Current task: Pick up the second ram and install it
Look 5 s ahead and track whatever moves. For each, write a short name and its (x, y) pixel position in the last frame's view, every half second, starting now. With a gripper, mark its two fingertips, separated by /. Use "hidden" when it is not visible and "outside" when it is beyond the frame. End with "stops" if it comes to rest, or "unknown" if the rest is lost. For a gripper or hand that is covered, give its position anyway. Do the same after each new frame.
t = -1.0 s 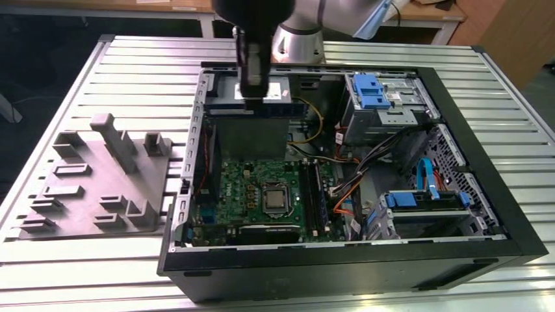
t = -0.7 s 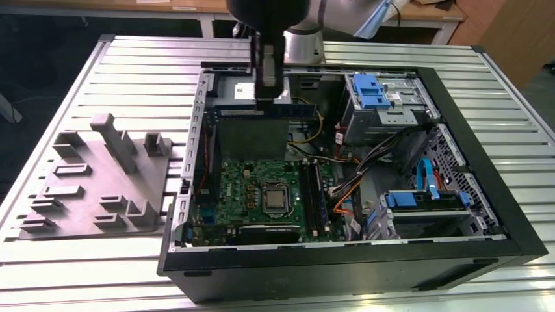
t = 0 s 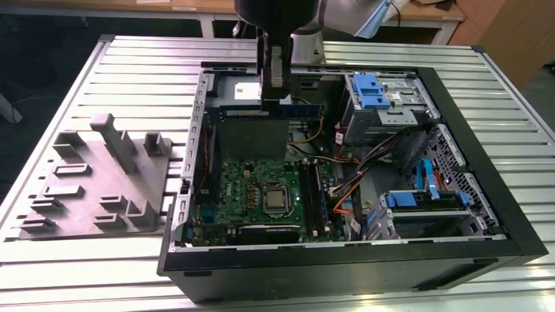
blue RAM stick: (271, 112) (273, 113) (275, 116) (278, 120) (280, 124) (281, 128) (283, 133) (284, 136) (284, 139) stops
gripper: (269, 108)/(269, 109) (272, 110)/(272, 111) (272, 113)/(272, 114) (276, 117)/(276, 117) (278, 121)/(278, 121) (278, 125)/(278, 126) (280, 129)/(280, 130) (281, 133)/(281, 134) (281, 137)/(281, 137) stops

